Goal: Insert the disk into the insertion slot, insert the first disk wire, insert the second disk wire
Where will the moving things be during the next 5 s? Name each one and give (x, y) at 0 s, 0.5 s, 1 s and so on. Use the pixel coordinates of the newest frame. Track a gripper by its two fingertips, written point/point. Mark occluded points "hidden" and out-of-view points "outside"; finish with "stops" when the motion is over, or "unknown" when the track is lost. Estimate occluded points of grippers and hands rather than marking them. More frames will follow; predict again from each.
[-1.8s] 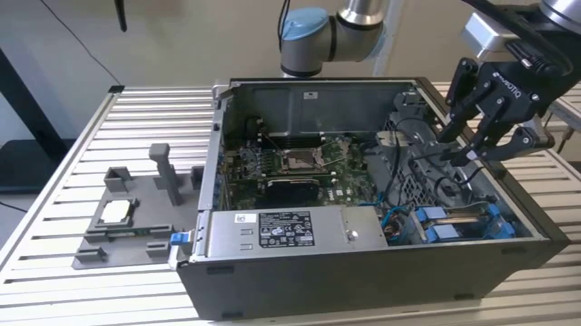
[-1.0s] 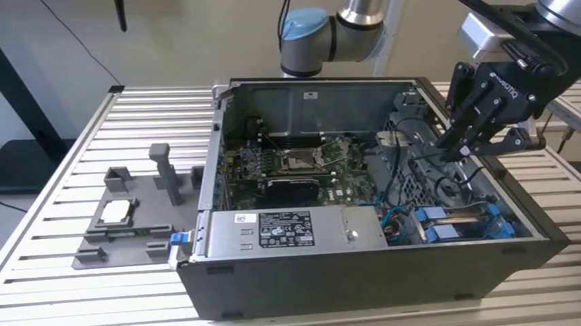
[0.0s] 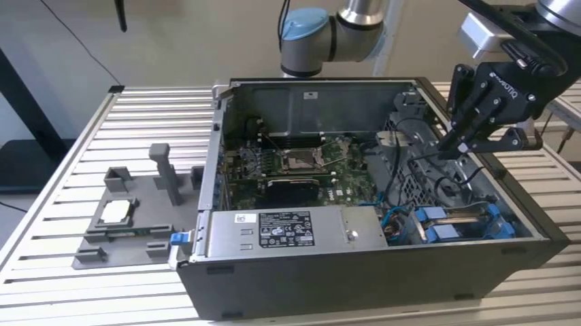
thin black disk cable: (425, 157) (426, 158) (427, 160) (428, 161) (429, 161) (430, 162) (432, 163) (435, 162) (439, 161) stops
gripper: (447, 147)/(451, 153) (447, 148)/(451, 154) (450, 154)/(453, 159) (453, 157)/(456, 163) (455, 160)/(459, 165) (456, 163)/(460, 169) (459, 167)/(463, 173) (466, 170)/(470, 176) (471, 173)/(475, 178) (474, 175)/(478, 181) (474, 178)/(478, 183)

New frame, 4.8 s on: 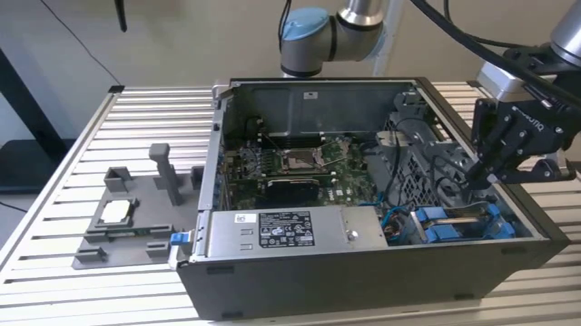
gripper: (474, 177)/(478, 182) (474, 179)/(478, 185) (474, 183)/(478, 188) (474, 185)/(478, 191) (474, 187)/(478, 193) (474, 189)/(478, 194) (474, 190)/(478, 196) stops

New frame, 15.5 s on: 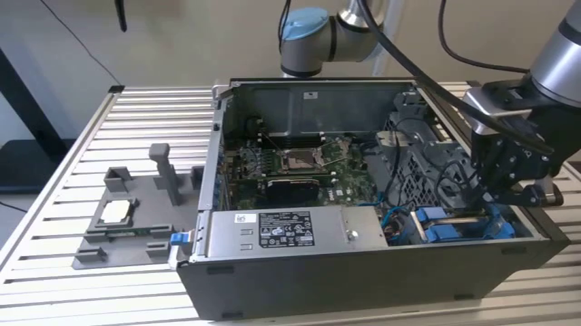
gripper: (476, 198)/(477, 199) (475, 200)/(475, 200) (479, 194)/(480, 195) (486, 186)/(486, 187) (493, 175)/(493, 176) (492, 174)/(494, 176) (493, 169)/(500, 178) (495, 165)/(506, 179) (494, 158)/(511, 179) (493, 154)/(509, 174) (496, 155)/(512, 174)

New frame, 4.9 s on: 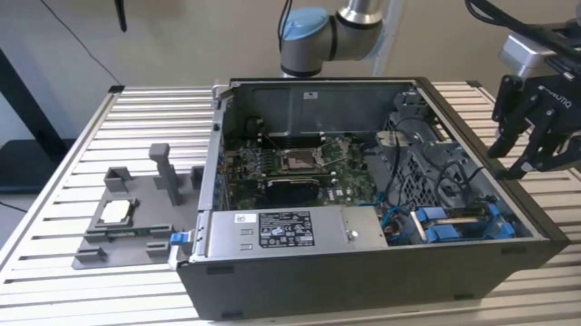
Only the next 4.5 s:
gripper: (495, 154)/(511, 173) (498, 155)/(514, 174) (496, 156)/(512, 174) (494, 157)/(510, 176) (494, 160)/(508, 178) (495, 162)/(506, 176) (497, 165)/(504, 173) stops

